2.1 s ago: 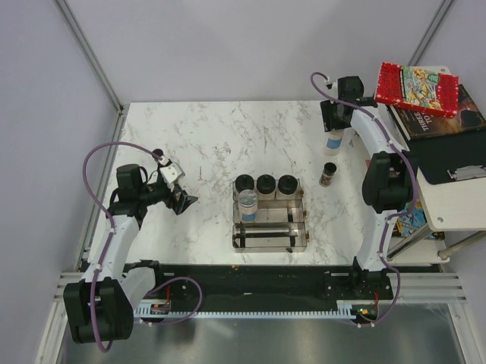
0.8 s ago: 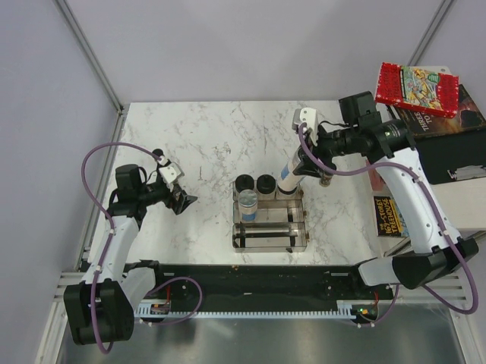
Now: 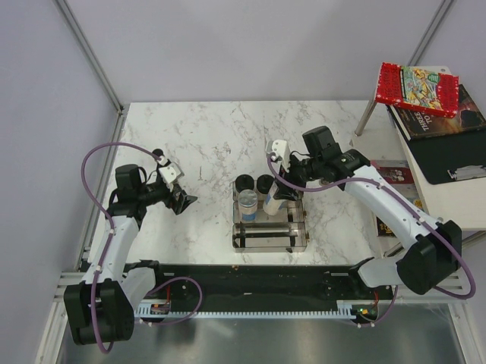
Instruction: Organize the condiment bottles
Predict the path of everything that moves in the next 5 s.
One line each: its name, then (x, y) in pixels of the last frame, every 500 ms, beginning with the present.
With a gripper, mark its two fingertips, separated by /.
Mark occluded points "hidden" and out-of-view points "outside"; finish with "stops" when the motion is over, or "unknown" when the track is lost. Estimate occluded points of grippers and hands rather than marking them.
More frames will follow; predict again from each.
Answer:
white bottle with blue label: (276, 198) (279, 204) (287, 207) stops
small black-capped spice jar: (327, 174) hidden hidden hidden (327, 174) (327, 174) (327, 174) (327, 174) (332, 158) (302, 179) (291, 209)
right gripper: (276, 186)/(285, 200) (274, 194)/(288, 204) (278, 201)/(295, 209) (279, 193)/(298, 204) (295, 162)/(310, 171) (316, 167)/(333, 159) (320, 168)/(336, 166) (323, 170)/(336, 168) (328, 153)/(339, 159) (305, 171)/(312, 183) (291, 201)/(299, 211)

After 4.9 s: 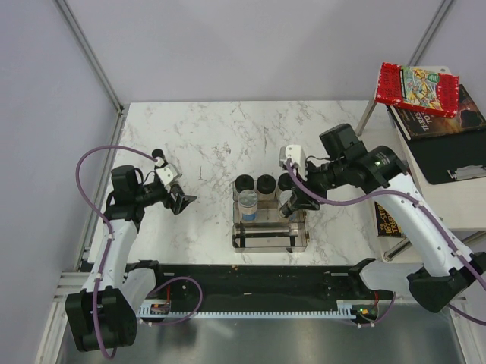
small black-capped spice jar: (290, 206) (294, 226) (292, 229) stops
left gripper: (176, 214)/(197, 198) (175, 214)/(196, 197) (175, 214)/(196, 197) (175, 214)/(196, 197) (175, 214)/(196, 197) (175, 214)/(196, 197) (175, 214)/(196, 197) (175, 214)/(196, 197) (169, 187)/(185, 174) (163, 168)/(176, 159) (160, 165)/(171, 158)
right gripper: (291, 198)/(299, 209) (289, 222)/(301, 227) (286, 227)/(299, 233) (283, 227)/(300, 235) (290, 208)/(307, 217) (287, 219)/(302, 226) (288, 217)/(304, 226) (292, 210)/(310, 224) (292, 208)/(312, 223) (291, 211)/(311, 225) (290, 212)/(310, 225)

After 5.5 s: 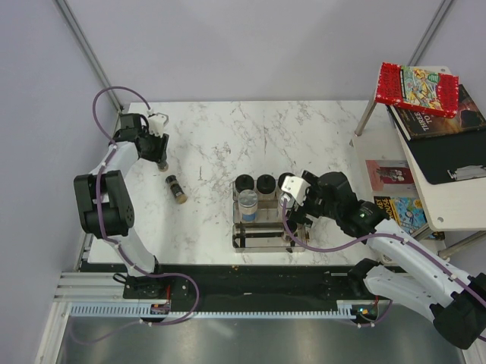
small black-capped spice jar: (160, 160) (193, 166) (219, 187) (230, 221) (244, 235) (262, 230) (269, 233) hidden (271, 236) stops
left gripper: (156, 161)/(166, 157) (188, 169)/(196, 162) (212, 191)/(220, 181) (223, 223)/(230, 215) (238, 236)/(247, 229) (256, 232)/(265, 225) (265, 237)/(274, 230) (263, 240)/(277, 232) (258, 239)/(277, 231) (251, 233)/(270, 226) (244, 226)/(263, 221)
right gripper: (289, 213)/(308, 226) (295, 197)/(312, 212) (300, 187)/(315, 203) (302, 185)/(317, 201) (303, 185)/(318, 201) (304, 184)/(320, 200) (305, 184)/(320, 199) stops

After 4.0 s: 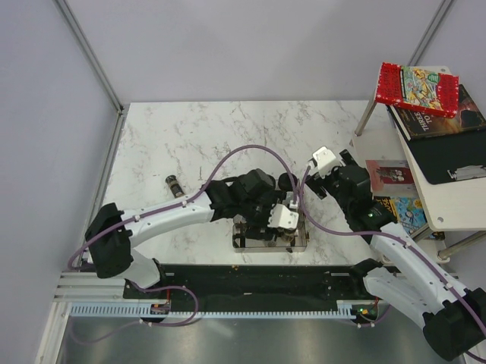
left gripper: (259, 240)/(278, 231) (252, 233)/(271, 226) (245, 227)/(263, 222) (238, 220)/(256, 217) (230, 214)/(249, 212) (223, 208)/(242, 207) (216, 201)/(234, 202) (209, 195)/(227, 197) (202, 188)/(220, 192) (195, 182)/(212, 187) (188, 175)/(205, 183)

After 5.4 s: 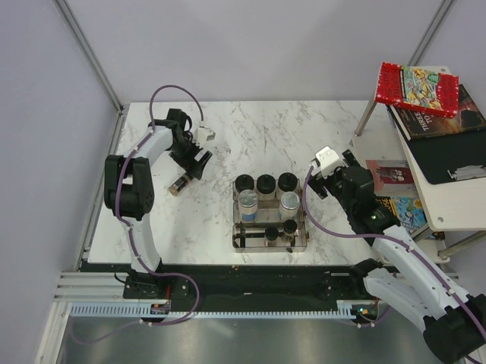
brown spice jar with dark label: (181, 183) (181, 184) (182, 185) (182, 186) (183, 187) (183, 188) (184, 189) stops
left gripper: (182, 171)/(200, 179) (183, 172)/(200, 181) (183, 174)/(200, 183) (184, 175)/(201, 185) (184, 176)/(201, 186) (185, 178)/(201, 188) (185, 179)/(202, 190) (186, 181)/(202, 192) (186, 182)/(202, 194) stops

